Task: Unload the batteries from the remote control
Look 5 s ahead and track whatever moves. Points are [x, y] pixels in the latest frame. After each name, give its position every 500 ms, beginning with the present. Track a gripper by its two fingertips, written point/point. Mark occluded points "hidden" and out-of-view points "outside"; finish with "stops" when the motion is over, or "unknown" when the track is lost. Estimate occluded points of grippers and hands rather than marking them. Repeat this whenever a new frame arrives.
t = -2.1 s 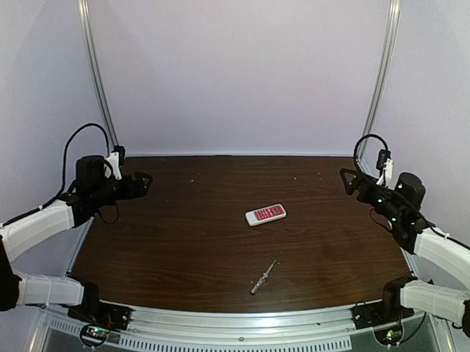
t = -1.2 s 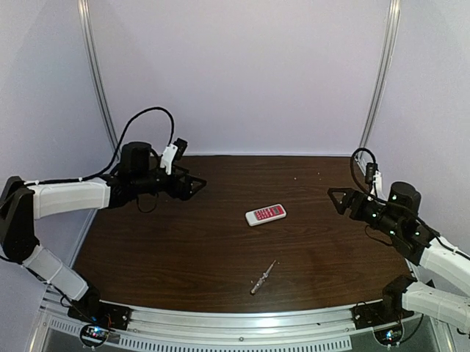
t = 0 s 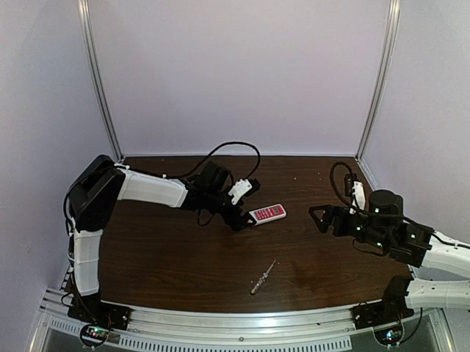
white remote control with red keypad: [266, 215] [266, 215] [266, 215] [267, 216] [264, 218] [260, 220] [253, 227] [246, 229] [240, 229] [240, 234] [242, 237]
robot's left gripper: [243, 205]/[255, 224] [247, 211]/[257, 229] [250, 214]/[259, 230] [253, 216]/[258, 228] [249, 220]/[256, 231] [242, 223]/[249, 232] [234, 232]/[239, 240] [226, 236]/[231, 243] [221, 236]/[226, 243] [221, 241]/[225, 248] [223, 245]/[226, 252]
robot's right gripper: [310, 210]/[332, 211] [309, 211]/[331, 212] [308, 213]/[330, 213] [309, 212]/[331, 212] [305, 215]/[327, 213] [289, 228]/[308, 213] [282, 230]/[296, 200] [266, 263]/[270, 226] [262, 256]/[266, 219] [263, 252]/[267, 213] [249, 249]/[248, 214]

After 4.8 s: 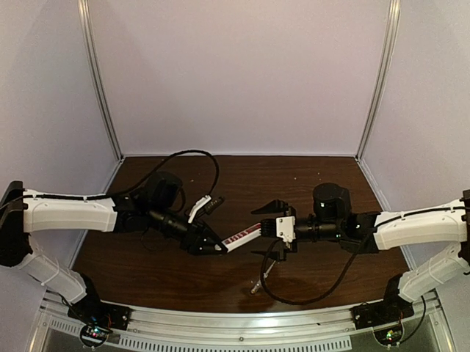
white remote control with red keypad: [241, 238] [243, 236] [245, 235] [245, 234] hidden hidden [267, 183] [282, 188] [287, 188] [282, 199] [283, 202]
white battery cover: hidden hidden hidden hidden hidden hidden [266, 163] [293, 169] [304, 173] [299, 183] [301, 187]
robot's left gripper: [223, 245]/[226, 251] [224, 242]/[229, 247] [224, 243]/[231, 247] [225, 242]/[232, 245] [222, 236]/[232, 242] [194, 201]/[213, 210] [171, 194]/[195, 199] [193, 193]/[212, 209] [219, 202]/[236, 226] [238, 196]/[255, 221] [252, 200]/[266, 228]
robot's right gripper: [252, 251]/[252, 213] [243, 257]/[241, 224] [235, 250]/[233, 226] [235, 243]/[234, 235] [235, 243]/[235, 237] [239, 232]/[241, 225] [258, 176]/[263, 174] [283, 175]/[287, 177] [295, 176]/[295, 180] [289, 188]/[290, 192] [289, 191]/[290, 195]

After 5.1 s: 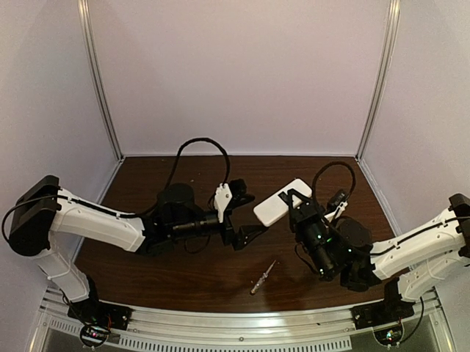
white remote control with red keypad: [283, 202] [286, 205] [278, 213] [280, 211] [283, 211] [281, 203] [280, 213] [277, 225] [272, 237] [272, 242] [270, 242]
white battery cover: [301, 188] [304, 192] [295, 199] [298, 200] [302, 200] [299, 193] [299, 206] [297, 221] [294, 235] [294, 241] [293, 242]
robot's left gripper: [254, 199]/[268, 228] [260, 199]/[272, 232] [265, 201]/[275, 232] [266, 204]/[277, 229] [268, 208]/[277, 228] [266, 199]/[276, 217] [266, 207]/[273, 226] [262, 217]/[265, 239] [259, 226]/[259, 249] [260, 230]/[258, 253] [259, 231]/[257, 254]
robot's right gripper: [290, 192]/[290, 196] [294, 196]/[293, 199] [284, 204]/[284, 208] [287, 204]/[287, 208] [290, 206]/[291, 210] [291, 198]/[292, 215] [314, 183]/[322, 203] [298, 208]/[318, 213] [280, 224]/[291, 225] [273, 235]/[278, 235] [273, 235]/[276, 236]

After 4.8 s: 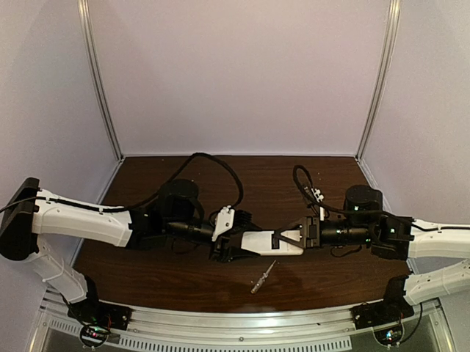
white remote control with red keypad: [272, 243] [268, 241] [262, 241] [255, 246] [249, 247] stops
white battery cover: [295, 243] [290, 242] [285, 242] [276, 246] [270, 247] stops
robot's left gripper: [260, 231]/[258, 253] [258, 224]/[257, 259] [258, 221]/[258, 257] [249, 232]/[250, 266] [246, 238]/[248, 263] [241, 232]/[244, 262] [242, 236]/[244, 258] [242, 238]/[244, 259] [241, 237]/[244, 258] [244, 240]/[247, 259] [245, 239]/[248, 259]
robot's right gripper: [274, 235]/[277, 235] [272, 234]/[274, 234] [266, 231]/[267, 232] [257, 237]/[258, 238] [252, 236]/[253, 238] [251, 237]/[251, 239] [250, 237]/[250, 239] [250, 239]/[253, 244] [258, 237]/[268, 242] [266, 243]/[279, 247] [267, 244]/[280, 247]

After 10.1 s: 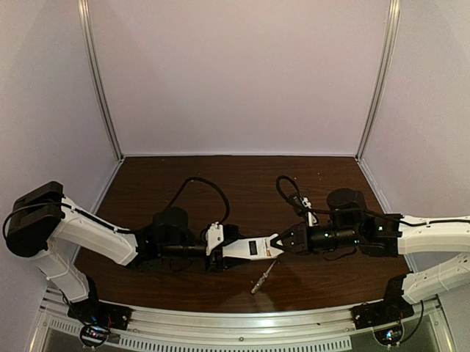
white remote control with red keypad: [249, 249] [248, 249] [246, 250] [242, 253] [236, 257] [230, 261] [226, 263] [224, 275] [226, 273] stops
white battery cover: [277, 245] [278, 243] [291, 235] [301, 235] [309, 242] [316, 250] [318, 253] [318, 253] [318, 253] [318, 253] hidden
robot's left gripper: [246, 240]/[248, 259] [245, 240]/[247, 260] [242, 242]/[245, 261] [241, 243]/[244, 262] [235, 247]/[239, 265] [226, 252]/[230, 270] [222, 255]/[226, 273] [221, 267]/[223, 284] [222, 265]/[225, 282] [226, 265]/[228, 282] [226, 260]/[228, 289]
robot's right gripper: [271, 244]/[272, 244] [272, 242]/[273, 242] [279, 235]/[281, 236] [309, 236]/[311, 236] [321, 246]/[323, 245] [310, 248]/[315, 247] [302, 245]/[310, 243] [295, 247]/[310, 244] [281, 245]/[302, 243] [279, 247]/[300, 245] [278, 250]/[299, 247]

